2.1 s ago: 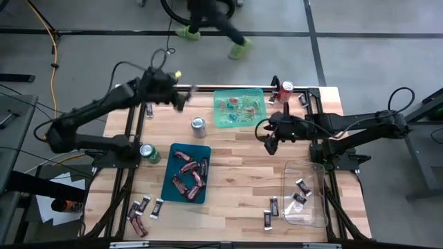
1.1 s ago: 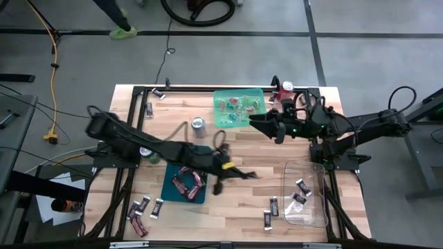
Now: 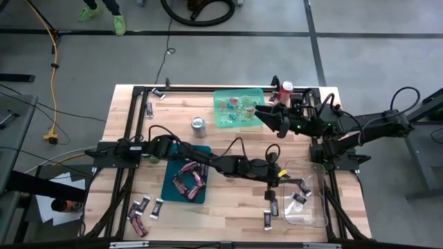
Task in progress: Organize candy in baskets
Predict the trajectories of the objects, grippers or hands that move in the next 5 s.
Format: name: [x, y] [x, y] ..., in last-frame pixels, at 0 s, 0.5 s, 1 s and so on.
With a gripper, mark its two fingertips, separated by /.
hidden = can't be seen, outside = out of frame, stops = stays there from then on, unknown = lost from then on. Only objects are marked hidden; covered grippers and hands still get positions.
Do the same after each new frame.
dark wrapped chocolate bar: [157, 208] [157, 208] [157, 208] [157, 208] [157, 208] hidden hidden hidden [169, 226] [170, 223] [170, 223]
robot's left gripper: [290, 178]/[290, 181] [273, 162]/[273, 172] [232, 135]/[236, 143] [189, 144]/[191, 152] [147, 198]/[150, 207] [147, 206]/[155, 210] [151, 208]/[159, 213] [152, 217]/[153, 217] [178, 196]/[178, 196] [165, 219]/[165, 219] [167, 220]/[167, 220]
robot's right gripper: [255, 113]/[256, 108] [259, 111]/[259, 105] [267, 106]/[267, 99] [262, 109]/[264, 102] [259, 120]/[260, 114] [258, 124]/[260, 118] [258, 126]/[260, 120] [258, 127]/[260, 120] [258, 139]/[258, 132] stops

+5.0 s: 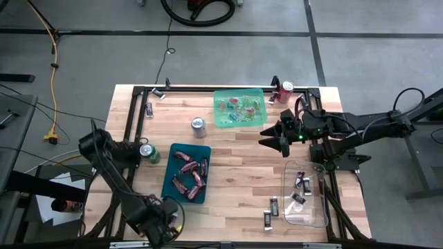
dark wrapped chocolate bar: [170, 223] hidden hidden hidden hidden hidden hidden [213, 171] [216, 172] [220, 172] [223, 173]
robot's left gripper: [167, 220]/[167, 220] [166, 215]/[173, 219] [171, 219]/[180, 223] [162, 216]/[172, 220] [157, 216]/[166, 220] [162, 213]/[162, 213] [177, 211]/[177, 211] [213, 173]/[213, 173] [221, 175]/[221, 175] stops
robot's right gripper: [259, 142]/[260, 134] [259, 142]/[261, 135] [260, 144]/[262, 136] [261, 145]/[263, 137] [261, 145]/[264, 137] [261, 145]/[264, 137] [259, 146]/[259, 138] [237, 168]/[233, 155] [229, 173]/[226, 160] [228, 174]/[226, 166] [228, 172]/[228, 171]

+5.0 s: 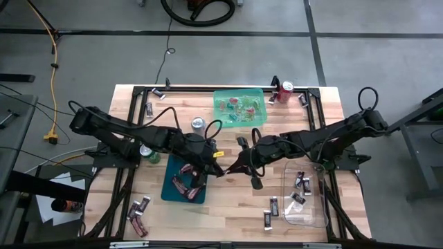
dark wrapped chocolate bar: [223, 173] hidden hidden [299, 196] [299, 196] hidden hidden hidden hidden [298, 197] [298, 197]
robot's left gripper: [223, 172]/[223, 173] [205, 156]/[206, 165] [208, 156]/[210, 164] [205, 152]/[206, 161] [200, 148]/[201, 157] [198, 149]/[199, 158] [198, 149]/[199, 158] [198, 147]/[199, 155] [193, 138]/[194, 147] [191, 134]/[193, 142] [192, 134]/[193, 142]
robot's right gripper: [228, 172]/[228, 171] [260, 171]/[260, 171] [308, 205]/[308, 205] [309, 209]/[310, 201] [273, 223]/[272, 212] [276, 237]/[270, 223] [270, 228]/[263, 217] [268, 220]/[261, 213] [259, 194]/[259, 194] [296, 185]/[296, 185] [303, 187]/[303, 187]

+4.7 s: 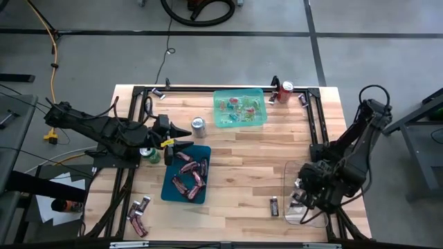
pink wrapped candy bar: [138, 226] [138, 226] [138, 226] hidden hidden hidden hidden hidden hidden [175, 170] [186, 166]
robot's left gripper: [192, 134]/[193, 142] [192, 134]/[193, 142] [192, 134]/[193, 142] [184, 172]/[184, 181] [140, 213]/[148, 219] [134, 226]/[144, 227] [131, 224]/[140, 225] [132, 226]/[142, 228] [143, 225]/[143, 225] [171, 185]/[171, 185] [180, 170]/[181, 172]
robot's right gripper: [301, 186]/[301, 186] [303, 188]/[303, 187] [300, 191]/[306, 183] [288, 186]/[295, 178] [285, 181]/[292, 173] stops

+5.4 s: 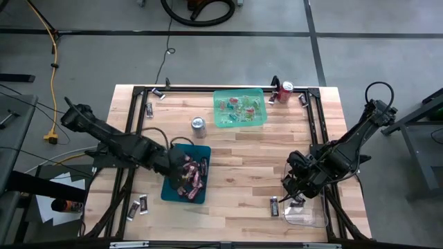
dark wrapped chocolate bar: [143, 204] [143, 204] [143, 204] [143, 204] hidden hidden [170, 195] [180, 185] [192, 172] [204, 160] [216, 158]
robot's left gripper: [177, 168]/[182, 176] [180, 151]/[183, 160] [146, 187]/[154, 193] [141, 204]/[150, 210] [140, 202]/[149, 207] [147, 207]/[148, 207] [168, 197]/[168, 197] [186, 185]/[186, 185] [198, 174]/[198, 174] [206, 160]/[206, 160] [210, 151]/[210, 151]
robot's right gripper: [282, 181]/[289, 173] [266, 185]/[271, 177] [259, 177]/[263, 168] [259, 176]/[262, 167] [259, 176]/[263, 167] [259, 176]/[263, 166] [259, 176]/[263, 167] [258, 178]/[261, 169] [255, 179]/[257, 170] [253, 177]/[256, 168] [250, 170]/[253, 162]

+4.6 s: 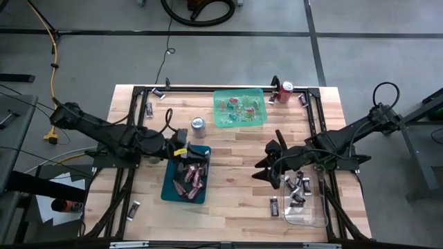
dark wrapped chocolate bar: [206, 157] [218, 158] [226, 159] [227, 159] [236, 160] [257, 164] [270, 173] [281, 182] [293, 191] stops
robot's left gripper: [207, 158]/[207, 158] [214, 152]/[214, 152] [229, 161]/[229, 161] [229, 160]/[229, 160] [230, 156]/[229, 158] [210, 147]/[211, 155] [201, 146]/[202, 153] [202, 146]/[203, 153] [194, 137]/[194, 145] stops
robot's right gripper: [253, 176]/[255, 167] [249, 169]/[252, 161] [233, 160]/[236, 155] [228, 157]/[232, 153] [228, 156]/[228, 156] [250, 157]/[250, 157] [297, 195]/[297, 195] [303, 196]/[307, 191] [263, 202]/[265, 193] [270, 207]/[271, 194] [275, 208]/[277, 197]

